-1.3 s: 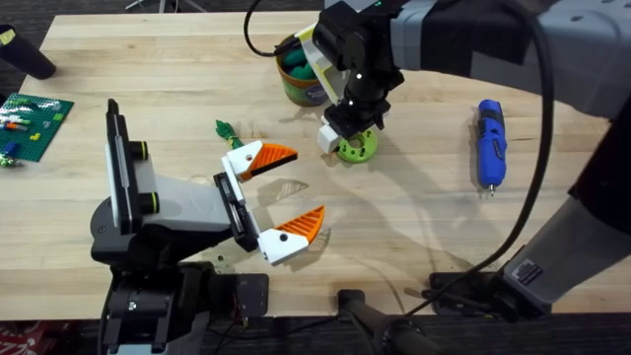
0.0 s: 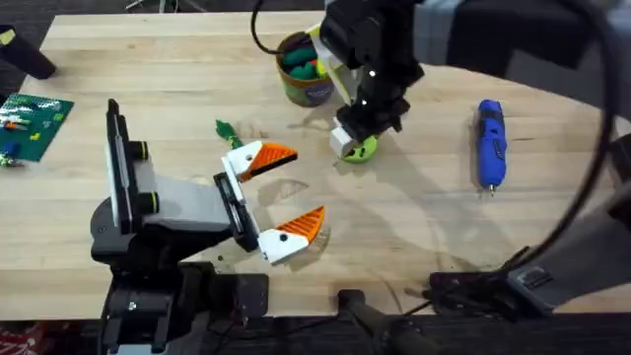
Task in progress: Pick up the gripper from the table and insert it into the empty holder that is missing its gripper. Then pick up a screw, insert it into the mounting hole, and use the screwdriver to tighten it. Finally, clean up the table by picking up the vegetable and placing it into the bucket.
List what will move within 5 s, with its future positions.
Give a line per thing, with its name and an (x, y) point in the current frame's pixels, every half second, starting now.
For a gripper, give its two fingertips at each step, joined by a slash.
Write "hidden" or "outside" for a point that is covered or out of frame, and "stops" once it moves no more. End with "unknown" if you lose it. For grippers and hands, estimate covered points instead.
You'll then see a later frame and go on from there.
right gripper: (342, 158)/(380, 136) (341, 162)/(378, 141) (340, 166)/(376, 145) (341, 167)/(375, 146) (348, 162)/(366, 151) (355, 157)/(359, 155) (355, 157)/(359, 155) (345, 136)/(349, 134) (334, 115)/(339, 114) (322, 117)/(327, 116) (308, 135)/(313, 135)

